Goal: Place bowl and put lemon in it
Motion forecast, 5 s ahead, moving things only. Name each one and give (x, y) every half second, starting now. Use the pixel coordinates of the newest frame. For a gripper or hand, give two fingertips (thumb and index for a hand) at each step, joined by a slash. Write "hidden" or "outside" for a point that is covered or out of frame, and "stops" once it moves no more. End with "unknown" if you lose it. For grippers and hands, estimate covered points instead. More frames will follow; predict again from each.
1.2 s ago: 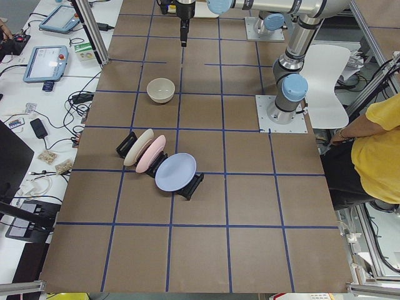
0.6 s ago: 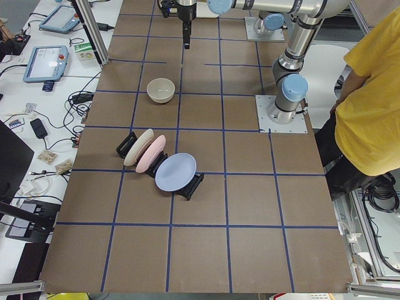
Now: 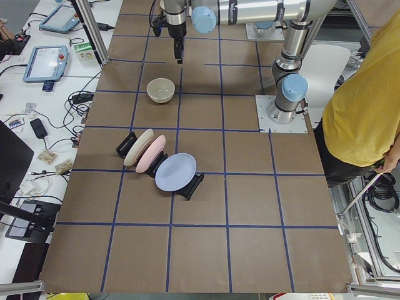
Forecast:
cream bowl: (161, 91) (161, 91) (161, 91) (161, 91) (163, 81) (166, 70) (169, 60) (174, 58) (178, 57) stops
green-handled rod tool: (362, 192) (354, 184) (345, 177) (336, 169) (332, 162) (328, 154) (323, 146) (325, 147) (327, 147) (327, 144) (327, 143)
right gripper: (180, 64)/(179, 59) (172, 77)/(171, 73) (163, 91)/(163, 86) (155, 105)/(155, 100) (159, 94)/(159, 90) (163, 82)/(163, 79) (168, 70)/(168, 67) (174, 69)/(174, 66) (178, 69)/(178, 64) (174, 63)/(174, 58) (179, 59)/(179, 54)
hand on the left: (377, 168)/(377, 172) (365, 159)/(363, 163) (353, 150)/(349, 154) (342, 141)/(335, 145) (336, 134)/(329, 138) (330, 126)/(324, 131) (324, 119)/(319, 124) (327, 121)/(322, 126) (330, 122)/(325, 129) (332, 119)/(327, 130) (332, 118)/(327, 129)
hand on the right: outside outside outside (352, 144)/(355, 148) (344, 134)/(346, 138) (335, 123)/(336, 129) (326, 113)/(326, 120) (329, 115)/(328, 122) (332, 116)/(331, 124) stops

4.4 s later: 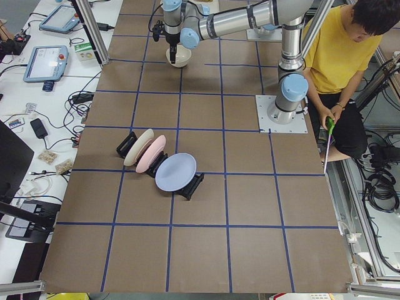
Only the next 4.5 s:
right gripper: (173, 64)/(173, 59) (179, 59)/(179, 55) (184, 55)/(184, 51) (188, 51)/(188, 47) stops

